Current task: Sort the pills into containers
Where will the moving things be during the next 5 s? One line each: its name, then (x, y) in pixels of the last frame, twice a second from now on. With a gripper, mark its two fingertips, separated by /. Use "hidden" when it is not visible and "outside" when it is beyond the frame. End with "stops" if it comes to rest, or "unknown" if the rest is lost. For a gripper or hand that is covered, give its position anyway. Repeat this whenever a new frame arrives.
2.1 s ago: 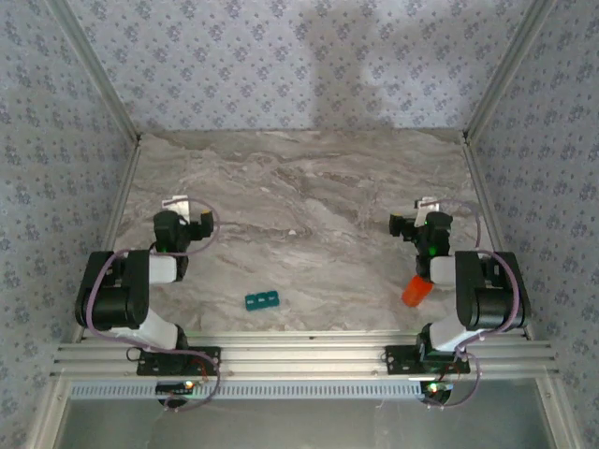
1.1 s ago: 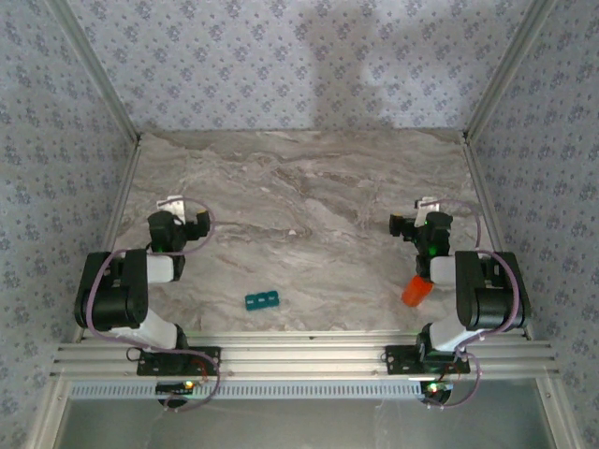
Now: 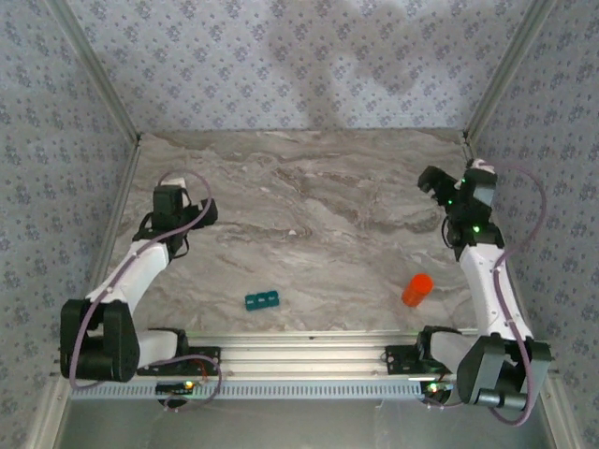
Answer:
teal pill organizer: (262, 300) (262, 300) (262, 300) (262, 296) (263, 285) (264, 279) (263, 279) (264, 278) (279, 246) (295, 213) (293, 209)
robot's left gripper: (175, 213)/(207, 205) (176, 230)/(207, 218) (166, 222)/(197, 207) (165, 224)/(196, 209) (164, 224)/(195, 210) (164, 225)/(194, 211) (164, 225)/(195, 210) (165, 225)/(195, 210) (175, 223)/(200, 202) (229, 201)/(247, 183) (263, 193)/(279, 176)
robot's right gripper: (430, 173)/(459, 191) (301, 241)/(329, 232) (261, 292)/(278, 263) (268, 316)/(278, 284) (265, 297)/(278, 268) (260, 286)/(274, 261) (266, 289)/(278, 268) (267, 288)/(277, 272) (274, 272)/(282, 264) (294, 221)/(305, 217) (290, 218)/(300, 216)

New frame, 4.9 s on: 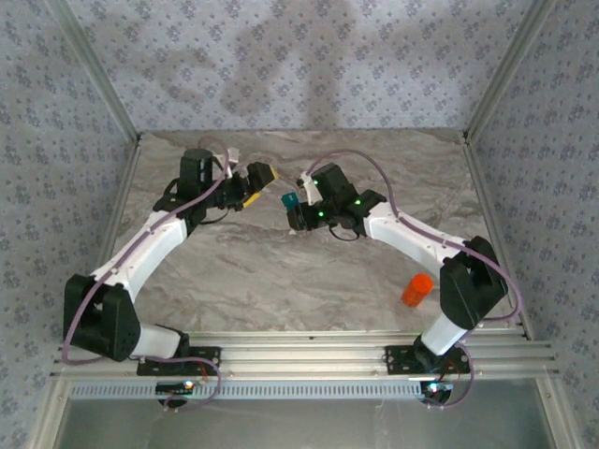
teal pill organizer: (293, 209) (291, 210) (291, 209) (291, 209) (292, 208) (290, 208) (297, 223) (306, 240) (306, 244) (309, 247) (311, 248)
robot's left gripper: (260, 193)/(276, 176) (274, 197)/(290, 180) (277, 197)/(292, 181) (279, 198)/(295, 182) (283, 198)/(298, 181) (290, 191)/(304, 173) (238, 185)/(252, 164) (226, 213)/(243, 191) stops
robot's right gripper: (291, 219)/(301, 216) (288, 220)/(298, 218) (288, 220)/(298, 218) (287, 220)/(298, 217) (287, 219)/(297, 217) (285, 217)/(295, 215) (295, 235)/(305, 233) (307, 256)/(317, 251) (303, 261)/(316, 252) (316, 264)/(334, 254) (327, 251)/(346, 244)

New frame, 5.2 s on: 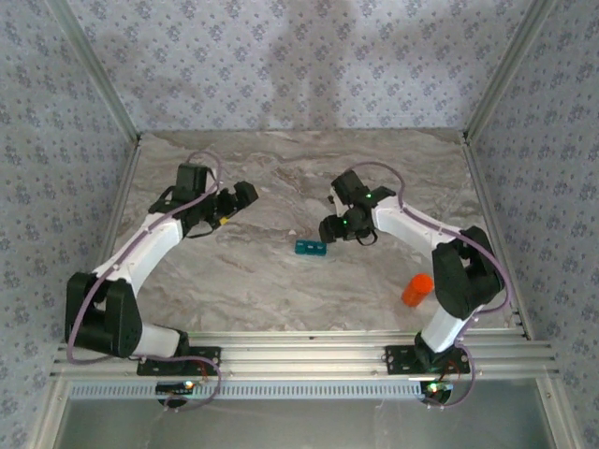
robot's left gripper: (233, 214)/(256, 197) (246, 222)/(275, 220) (252, 231)/(282, 235) (257, 233)/(287, 239) (264, 242)/(292, 252) (263, 250)/(290, 261) (267, 242)/(294, 253) (269, 229)/(297, 237) (268, 230)/(296, 236) (271, 223)/(299, 229) (262, 214)/(292, 218)
robot's right gripper: (326, 238)/(346, 235) (319, 242)/(338, 240) (320, 247)/(339, 245) (320, 248)/(339, 245) (319, 247)/(338, 245) (318, 248)/(337, 246) (318, 248)/(336, 246) (317, 248)/(335, 246) (316, 248)/(334, 246) (317, 246)/(336, 244) (332, 222)/(354, 223)

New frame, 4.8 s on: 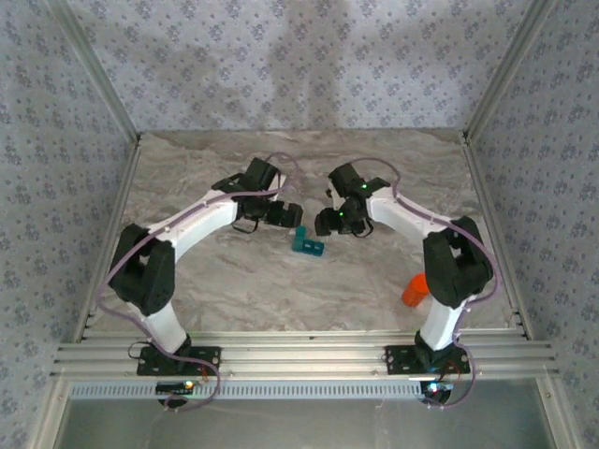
orange pill bottle: (417, 290) (417, 290) (417, 290) (417, 290) (414, 288) (397, 249) (361, 195) (329, 176) (314, 186) (309, 200) (299, 199)
robot's left gripper: (266, 214)/(296, 219) (262, 218)/(292, 220) (267, 219)/(296, 221) (269, 219)/(297, 221) (270, 219)/(298, 220) (264, 215)/(293, 216) (246, 201)/(277, 203) (250, 194)/(278, 201) (269, 191)/(291, 209) (283, 188)/(302, 212) (286, 190)/(303, 213)
robot's right gripper: (321, 232)/(341, 231) (373, 227)/(400, 235) (406, 266)/(436, 281) (406, 278)/(429, 291) (408, 282)/(424, 291) (390, 243)/(406, 251) (354, 190)/(369, 195) (323, 170)/(337, 174) (310, 179)/(323, 183) (302, 195)/(315, 198) (296, 191)/(308, 194)

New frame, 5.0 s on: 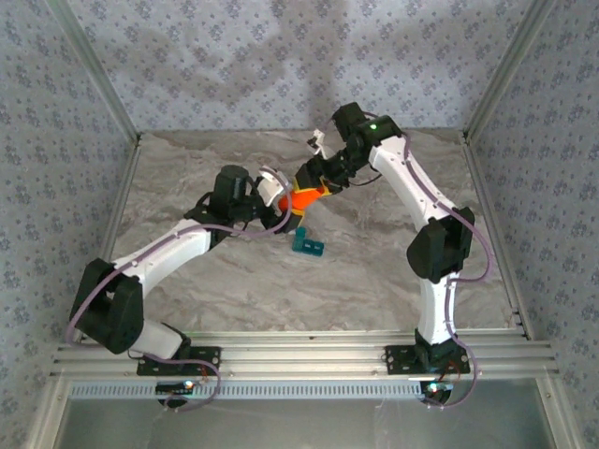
orange pill bottle: (299, 199) (294, 191) (289, 183) (287, 176) (292, 178) (296, 179) (298, 180) (300, 180) (299, 179) (294, 175) (292, 175)
robot's left gripper: (286, 190)/(303, 213) (292, 193)/(304, 210) (291, 195)/(300, 207) (281, 180)/(292, 189) (284, 181)/(295, 190) (292, 187)/(302, 196) (294, 186)/(304, 196) (294, 187)/(304, 196) (293, 188)/(302, 196) (290, 181)/(300, 189) (285, 181)/(295, 191)
robot's right gripper: (296, 191)/(308, 194) (294, 192)/(306, 195) (293, 189)/(307, 196) (332, 169)/(345, 183) (331, 161)/(345, 175) (315, 153)/(332, 167) (305, 156)/(321, 170) (302, 162)/(313, 172) (301, 163)/(310, 168) (309, 152)/(323, 160) (313, 151)/(329, 168)

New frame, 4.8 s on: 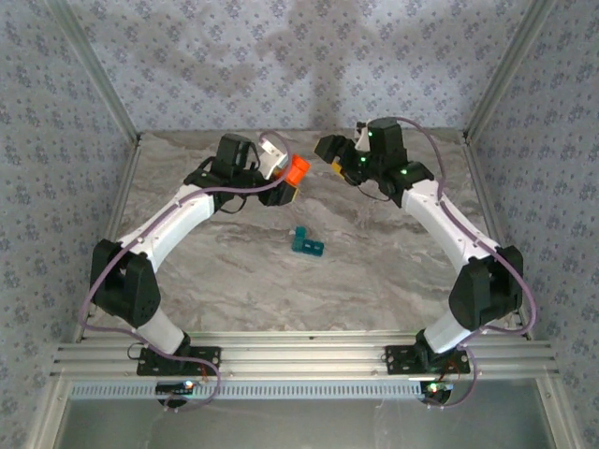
robot's right gripper: (316, 150)/(331, 165) (304, 157)/(320, 174) (299, 152)/(314, 168) (296, 157)/(309, 170) (296, 161)/(306, 170) (302, 159)/(308, 164) (320, 143)/(334, 154) (326, 148)/(340, 165) (312, 154)/(326, 170) (304, 158)/(316, 171) (305, 159)/(312, 167)

